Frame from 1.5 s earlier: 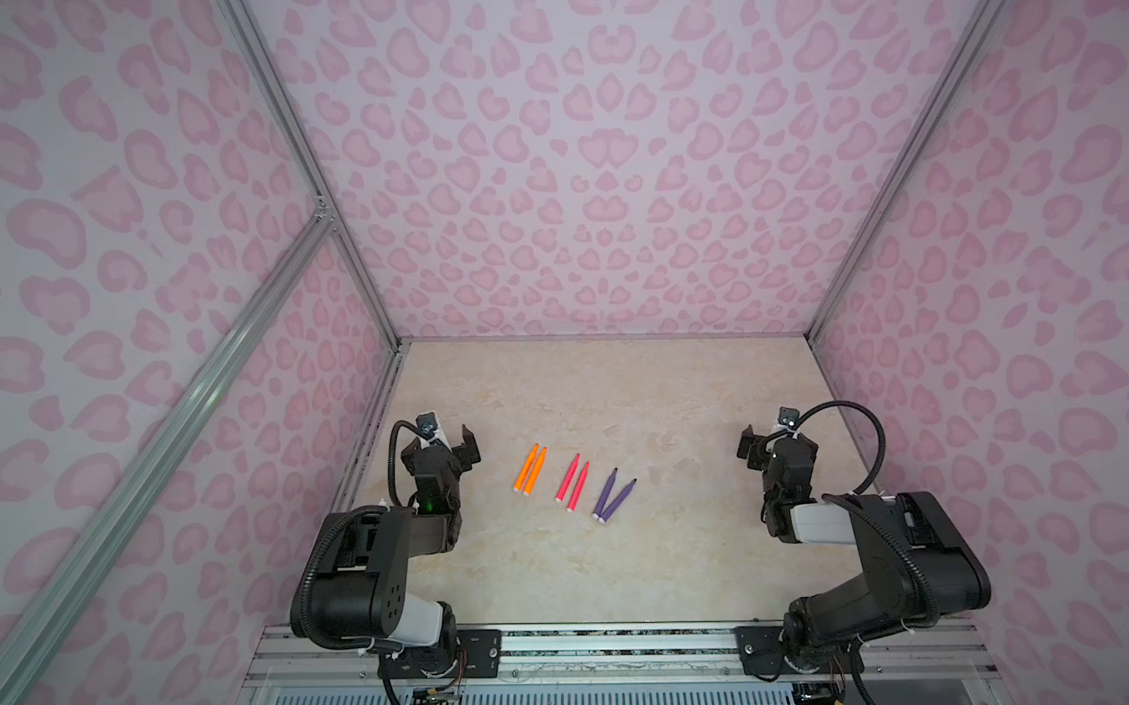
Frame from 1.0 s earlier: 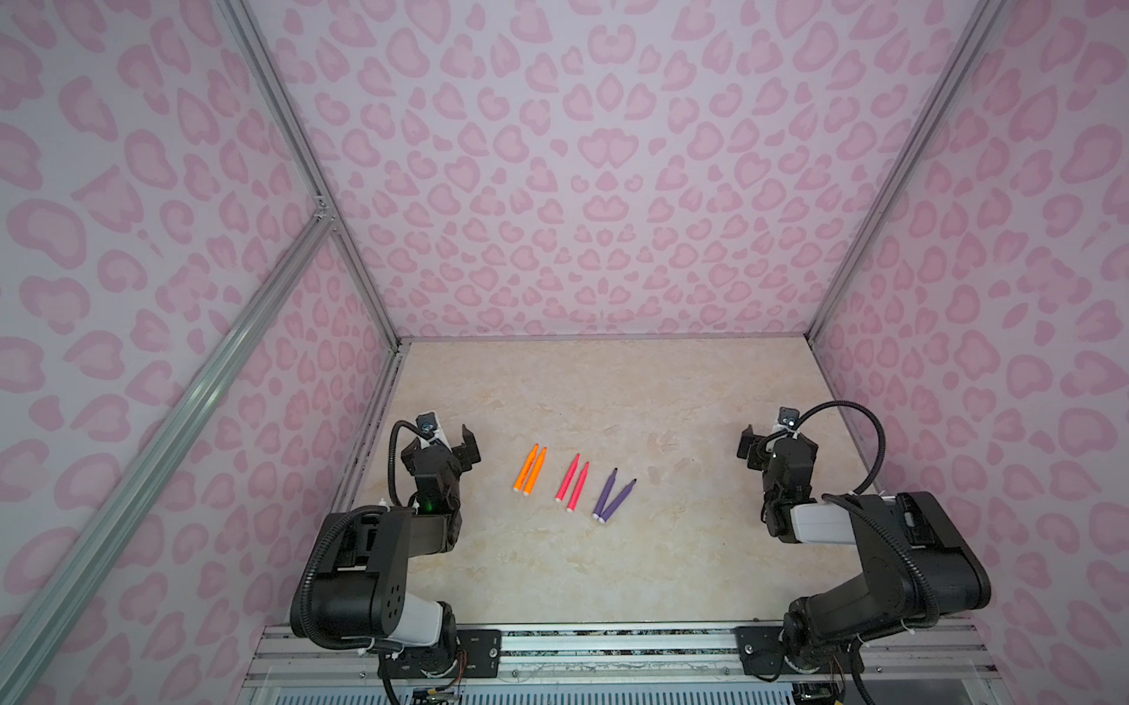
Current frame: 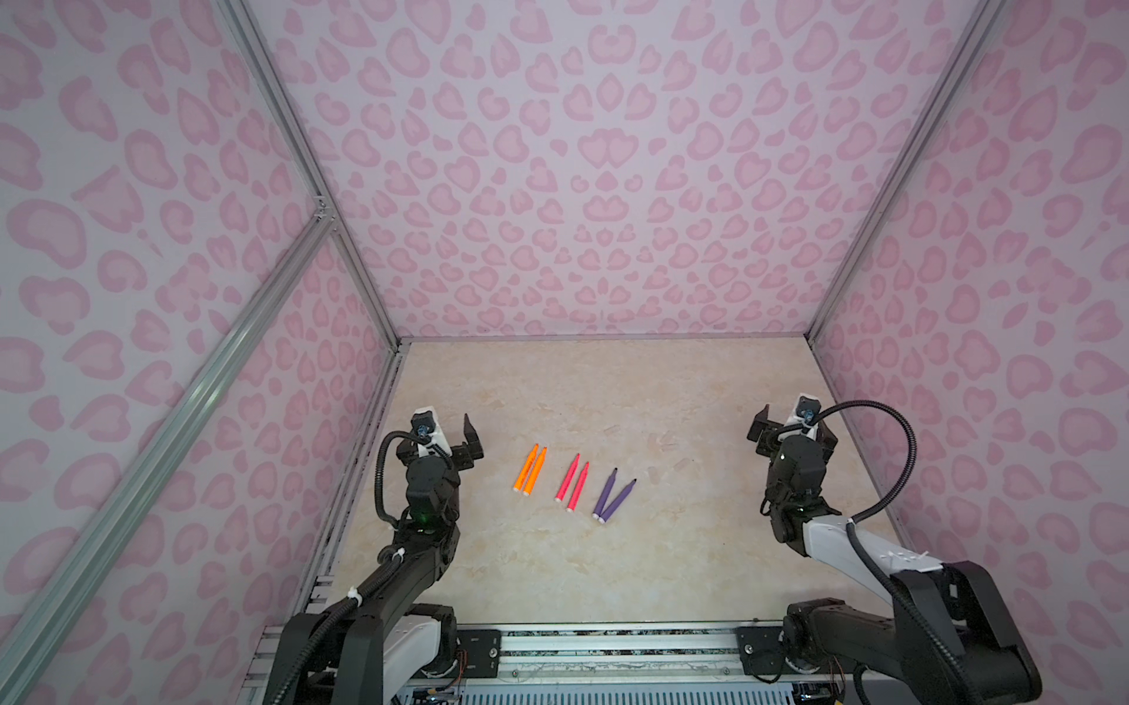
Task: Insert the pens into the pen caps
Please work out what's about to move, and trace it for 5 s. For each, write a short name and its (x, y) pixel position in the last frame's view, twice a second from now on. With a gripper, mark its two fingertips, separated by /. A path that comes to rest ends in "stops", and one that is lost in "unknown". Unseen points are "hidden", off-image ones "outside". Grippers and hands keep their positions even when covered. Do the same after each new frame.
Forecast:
purple pen: (619, 501) (619, 501) (619, 501) (619, 501) hidden (619, 501) (619, 501) (619, 501) (619, 501) hidden (626, 465)
robot's left gripper: (418, 426)/(466, 417) (427, 410)/(476, 412) (493, 449)/(520, 449) (587, 493)/(610, 503) (610, 492)/(629, 503) (615, 497)/(632, 507) (618, 501)/(629, 508) (619, 501)/(631, 508) (617, 504)/(630, 512) (617, 507)/(624, 512) (620, 477)/(624, 479)
robot's right gripper: (768, 408)/(818, 422) (777, 415)/(815, 443) (709, 429)/(736, 442) (709, 440)/(729, 451) (729, 446)/(748, 458) (730, 446)/(748, 457) (730, 445)/(748, 456) (731, 446)/(748, 457) (731, 446)/(748, 457) (730, 447)/(746, 457) (676, 451)/(693, 460)

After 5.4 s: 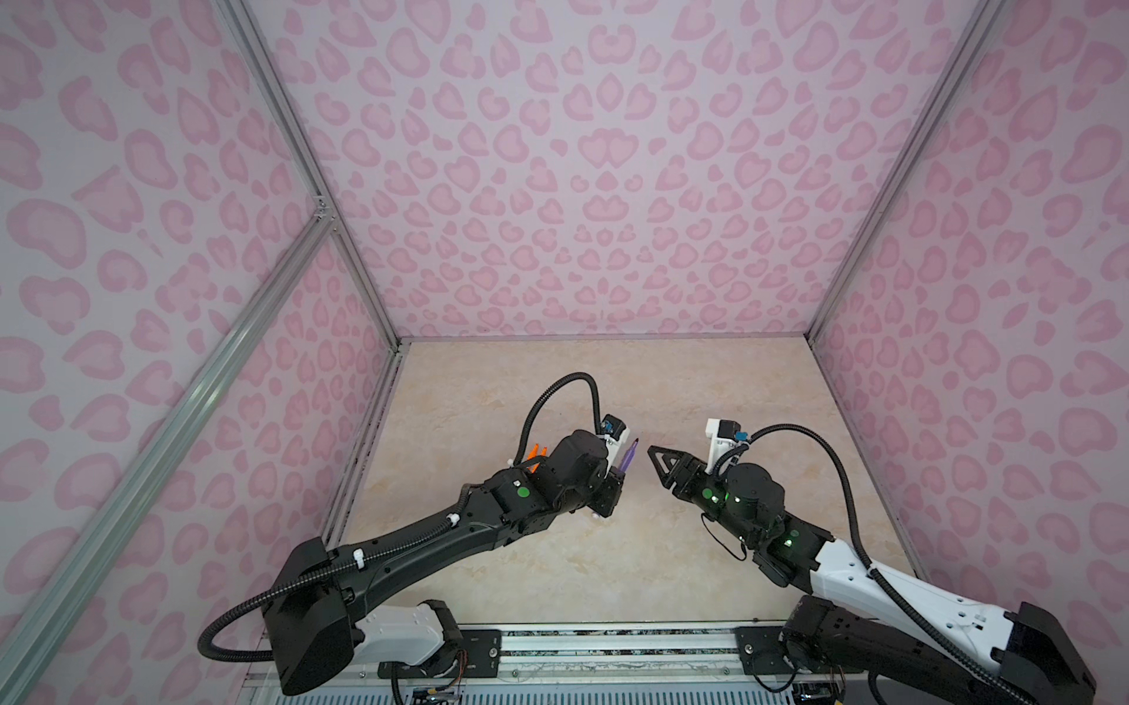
purple pen: (623, 464) (617, 464) (616, 463) (617, 462) (558, 443) (533, 443) (543, 446) (551, 446) stops
robot's left gripper: (618, 473)/(622, 476) (615, 475)/(620, 478) (613, 472)/(621, 477) (616, 468)/(624, 473) (568, 445)/(574, 446) (529, 438)/(535, 437) (548, 449)/(554, 449) (553, 447)/(560, 448) stops
robot's right gripper: (649, 450)/(662, 456) (616, 447)/(623, 450) (618, 447)/(620, 447) (616, 451)/(619, 452) (632, 442)/(654, 450) (660, 444)/(683, 449) (645, 465)/(662, 464) (642, 472)/(657, 470) stops

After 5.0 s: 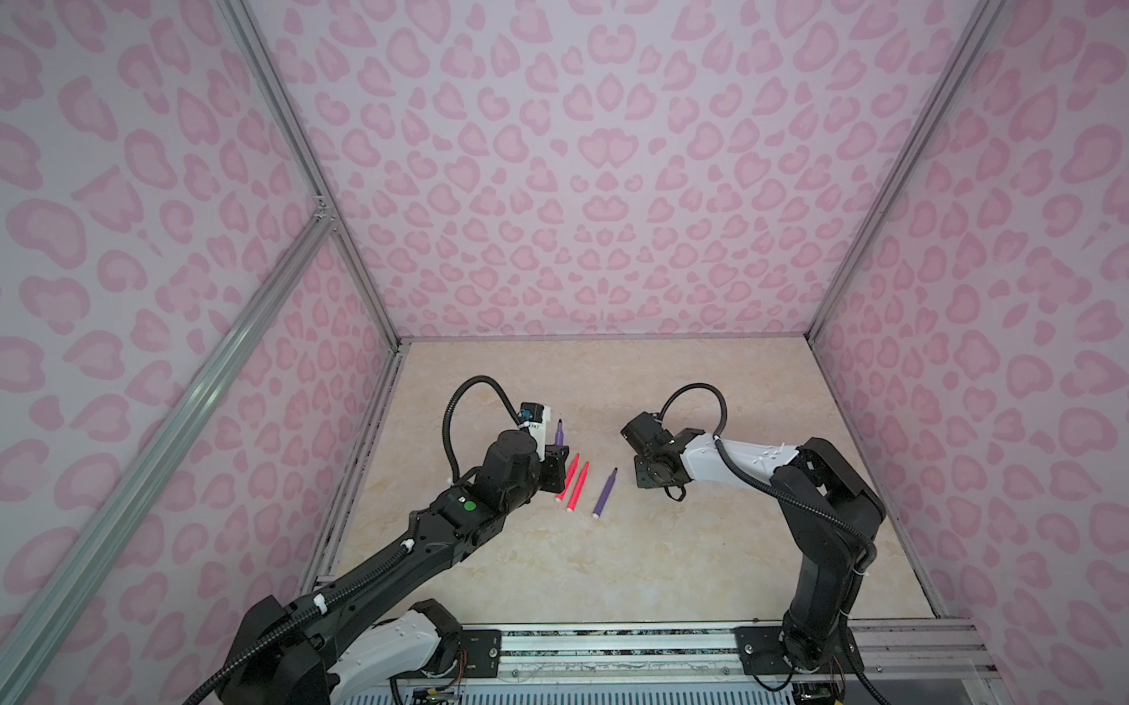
purple pen: (558, 448) (559, 446) (587, 458) (609, 471) (610, 471) (608, 471) (605, 472) (602, 475) (597, 490) (598, 498) (592, 476)
clear pen cap: hidden hidden hidden hidden hidden hidden hidden hidden (609, 469) (609, 472) (595, 449)
robot's left gripper: (561, 449)/(568, 450) (563, 448)/(569, 449) (593, 460)/(598, 463) (614, 473)/(620, 476) (615, 472)/(621, 476) (614, 470)/(620, 473) (613, 471)/(618, 474) (603, 473)/(609, 476) (602, 484)/(607, 488) (605, 492)/(609, 496) (598, 469)/(603, 472)
robot's right gripper: (651, 474)/(661, 473) (657, 473)/(661, 473) (664, 414)/(668, 415) (654, 396)/(658, 397) (632, 415)/(635, 416) (623, 422)/(627, 423) (617, 433)/(621, 434) (605, 440)/(609, 441) (607, 456)/(609, 456) (608, 466)/(610, 465) (590, 507)/(591, 506)

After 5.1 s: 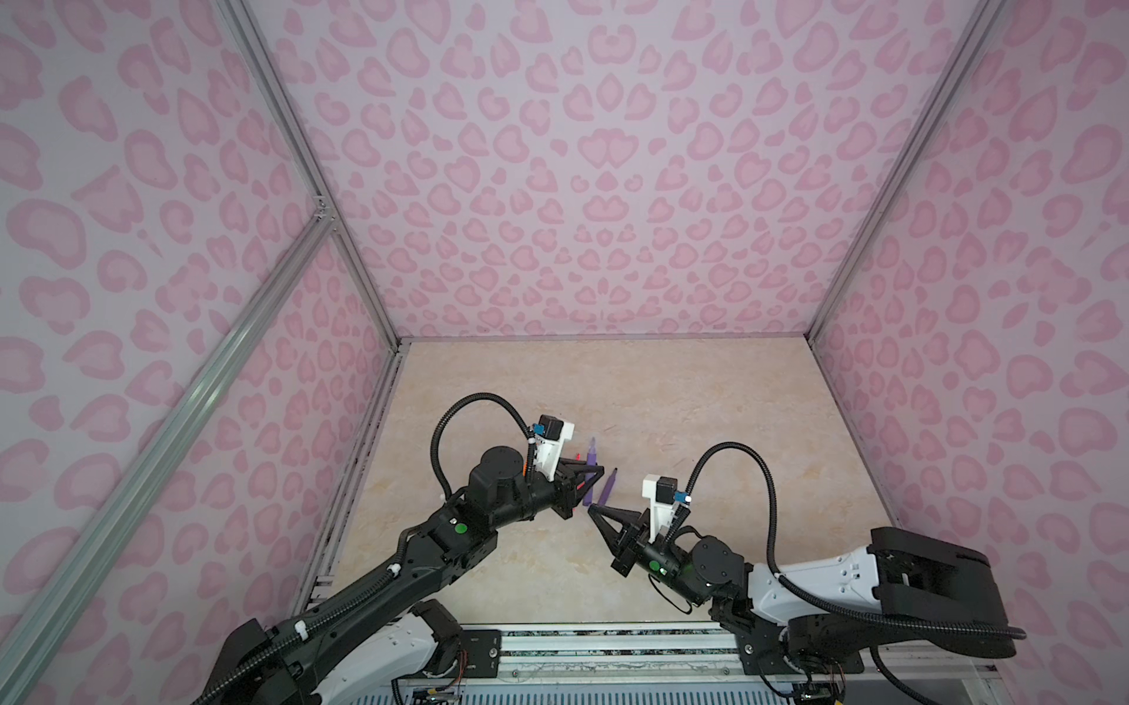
purple pen: (591, 472) (574, 451) (588, 456) (637, 471) (658, 507) (659, 513) stops
clear pen cap: (593, 446) (576, 424) (590, 433) hidden hidden hidden hidden (674, 490) stops
robot's left gripper: (598, 467)/(602, 470) (581, 448)/(587, 450) (588, 459)/(594, 460) (643, 466)/(649, 466) (656, 508)/(663, 509) (658, 512)/(666, 514) (653, 508)/(671, 512) (613, 459)/(640, 465) (581, 480)/(602, 487) (597, 484)/(617, 491) (601, 486)/(617, 493)
robot's right gripper: (590, 509)/(591, 508) (617, 465)/(632, 460) (664, 416)/(704, 427) (706, 418)/(746, 435) (733, 424)/(768, 445) (730, 425)/(764, 446) (731, 425)/(765, 446) (731, 426)/(765, 447) (728, 423)/(762, 446) (696, 425)/(733, 442) (694, 426)/(731, 442)

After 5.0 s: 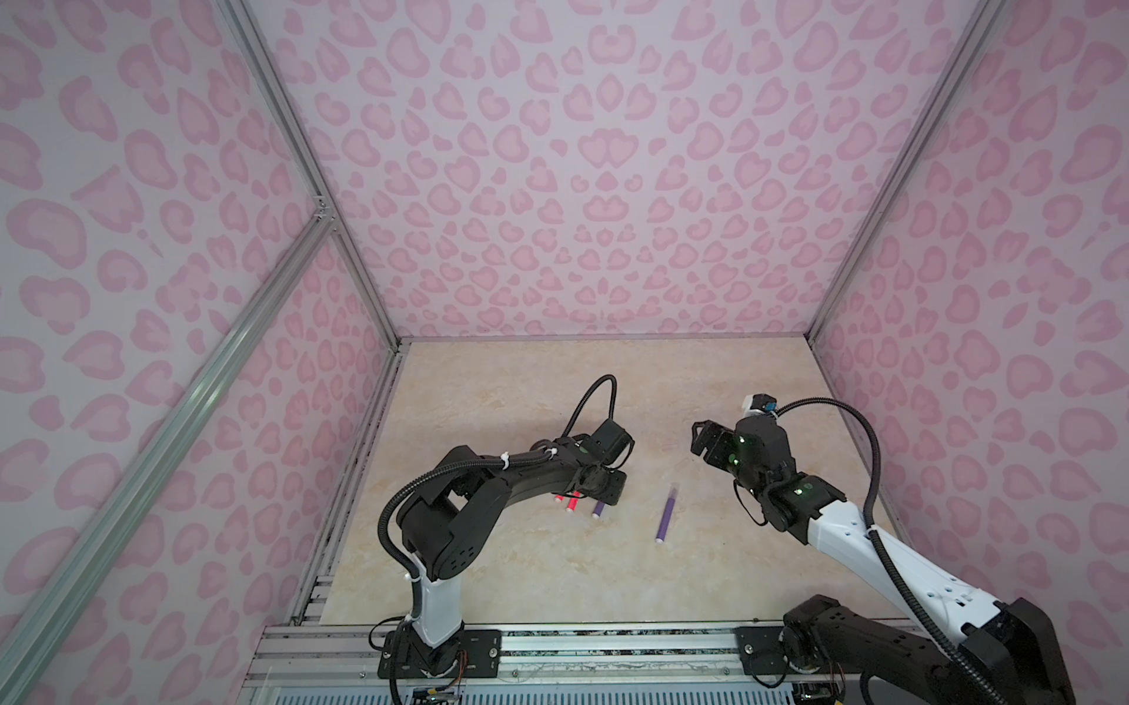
purple pen: (605, 492) (605, 492) (605, 492) (605, 492) (605, 492) (605, 492) (607, 493) hidden (600, 462) stops
robot's left gripper: (601, 486)/(617, 493) (603, 488)/(617, 494) (604, 488)/(615, 495) (605, 488)/(617, 495) (605, 489)/(617, 496) (603, 493)/(614, 501) (607, 498)/(612, 501) (596, 477)/(602, 480) (597, 469)/(603, 472) (603, 472)/(608, 475) (605, 474)/(611, 477)
robot's right gripper: (695, 426)/(731, 441) (694, 426)/(730, 441) (695, 425)/(732, 440) (697, 423)/(734, 439) (698, 423)/(734, 438) (698, 422)/(734, 438) (693, 426)/(729, 441) (644, 447)/(675, 456) (606, 450)/(632, 457) (600, 451)/(612, 453) (605, 451)/(606, 452)

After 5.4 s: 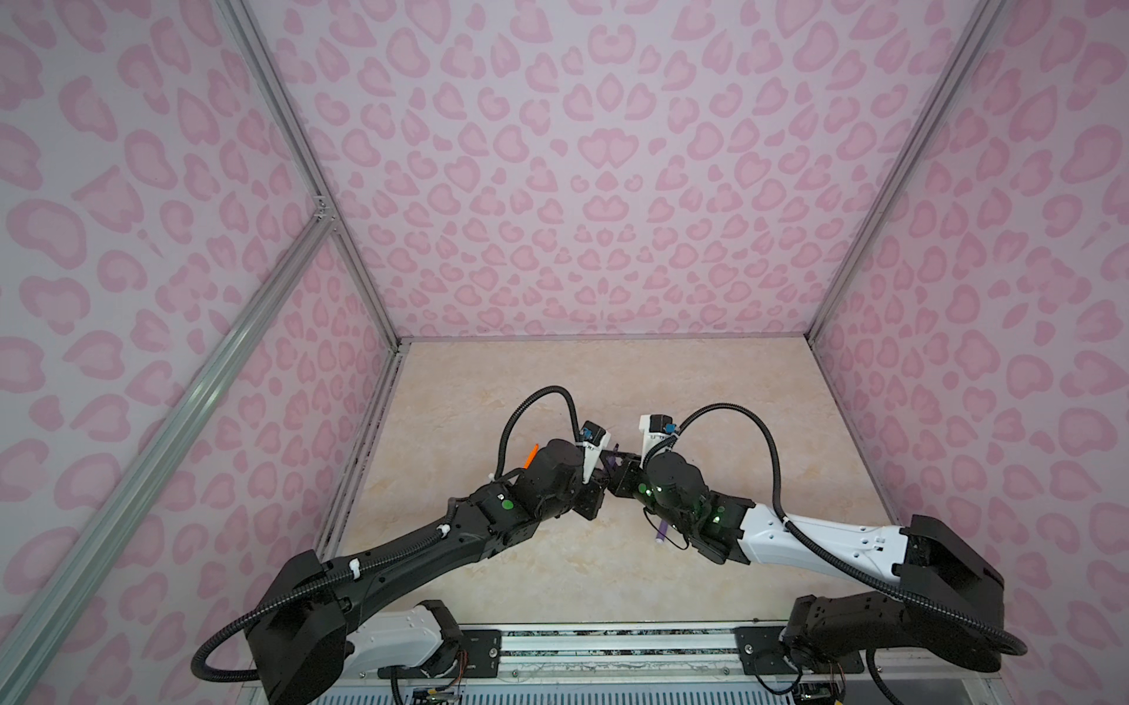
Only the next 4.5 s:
purple pen: (603, 467) (588, 460) (572, 452) (557, 449) stops
robot's left gripper: (603, 474)/(612, 479) (599, 474)/(609, 480) (594, 466)/(599, 469) (551, 453)/(558, 453) (557, 457)/(563, 457) stops
robot's right gripper: (602, 454)/(605, 455) (597, 455)/(600, 455) (592, 451)/(614, 455) (644, 415)/(675, 425) (703, 453)/(727, 465) (679, 455)/(701, 465) (676, 462)/(695, 471) (675, 460)/(690, 467) stops

